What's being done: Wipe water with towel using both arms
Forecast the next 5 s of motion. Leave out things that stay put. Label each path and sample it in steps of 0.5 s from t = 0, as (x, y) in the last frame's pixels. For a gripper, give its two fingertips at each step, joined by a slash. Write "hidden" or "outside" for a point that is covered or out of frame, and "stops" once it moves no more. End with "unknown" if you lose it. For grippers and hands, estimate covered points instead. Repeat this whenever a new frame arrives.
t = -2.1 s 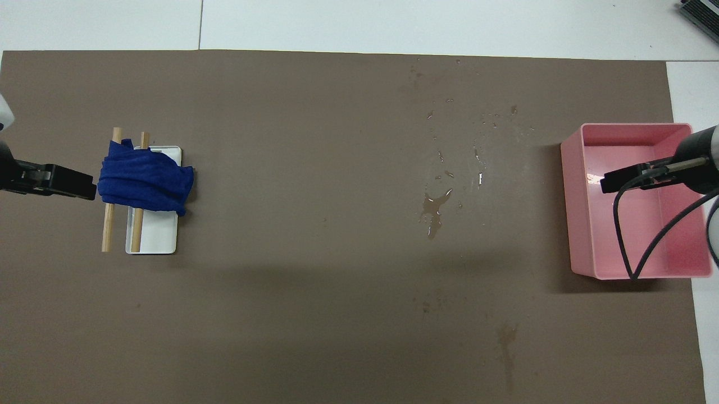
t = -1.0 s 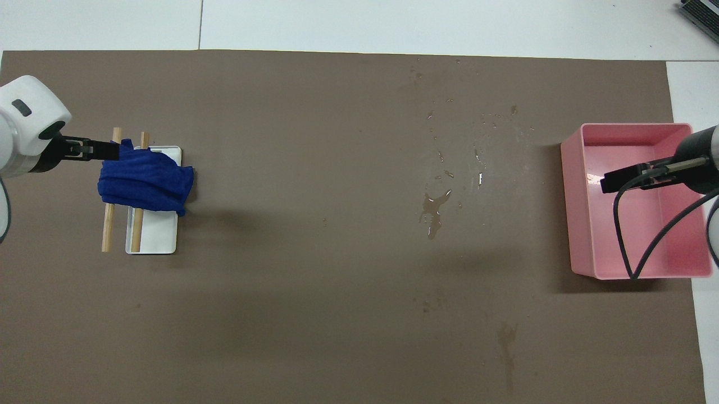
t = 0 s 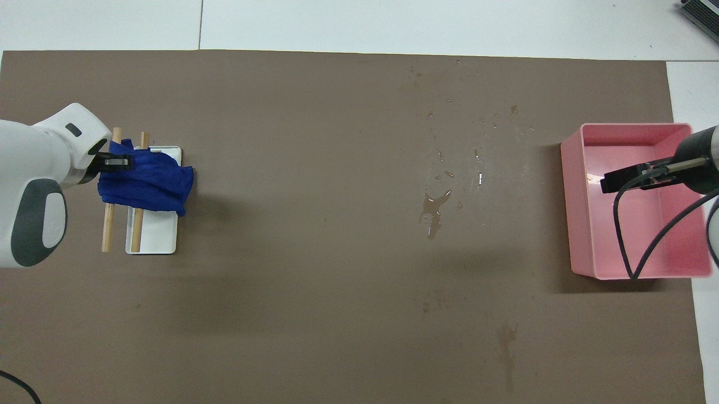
blue towel: (144, 178) (144, 178) (145, 178) (175, 175) (282, 172) (337, 178) (358, 181) (382, 191) (398, 186) (403, 193) (416, 200)
robot's left gripper: (126, 162)/(95, 163) (115, 162)/(104, 162) (108, 167)/(103, 167) (158, 156)/(155, 160) (254, 152)/(253, 157) (322, 159)/(322, 165) (338, 165)/(339, 171) (364, 173)/(365, 178) (384, 169)/(386, 174) (390, 173)/(392, 179) (379, 156)/(387, 183)
robot's right gripper: (661, 178)/(605, 186) (661, 178)/(605, 186) (661, 178)/(605, 186) (661, 178)/(605, 186) (654, 180)/(599, 190) (587, 178)/(534, 184) (485, 207)/(448, 171) (413, 191)/(399, 138) (404, 202)/(390, 152) (400, 197)/(392, 183) (408, 204)/(401, 198)

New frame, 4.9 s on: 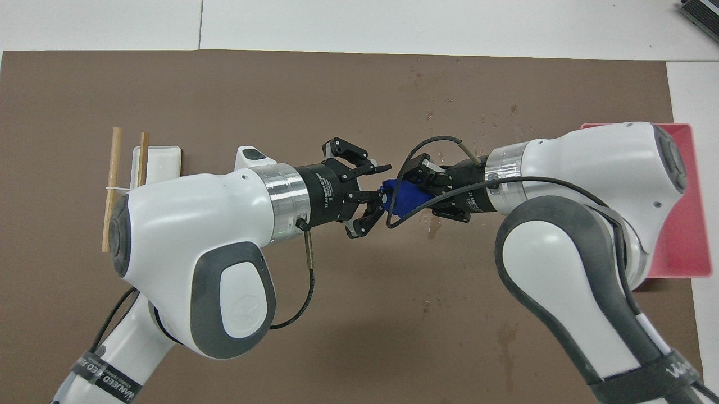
blue towel: (409, 198) (442, 211) (457, 230) (439, 229) (440, 206) (441, 178) (471, 151) (473, 143) (456, 137) (418, 140) (409, 142)
robot's left gripper: (387, 167)/(392, 184) (333, 117)/(337, 176) (285, 112)/(250, 151) (215, 140)/(159, 145) (146, 162)/(84, 152) (122, 172)/(61, 162) (116, 175)/(59, 170) (112, 180)/(54, 174) stops
robot's right gripper: (406, 200)/(399, 193) (443, 217)/(434, 216) (459, 235)/(451, 235) (432, 232)/(425, 233) (435, 209)/(428, 209) (436, 181)/(429, 181) (463, 154)/(456, 156) (469, 145)/(462, 147) (449, 136)/(442, 138) (415, 140)/(407, 141) (392, 150)/(384, 151)

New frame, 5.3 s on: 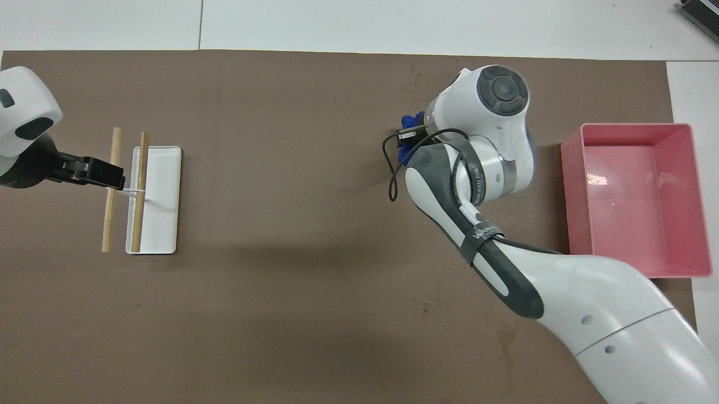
blue towel: (421, 137) (527, 153) (633, 169) (621, 187) (611, 200) (607, 206) stops
robot's right gripper: (420, 141)/(412, 142) (543, 149)/(535, 152) (636, 168)/(630, 174) (640, 173)/(624, 190) (641, 143)/(600, 178) (614, 207)/(559, 221) (626, 190)/(569, 201) (609, 176)/(550, 192) (608, 191)/(549, 206) (617, 190)/(557, 204) (621, 189)/(562, 202)

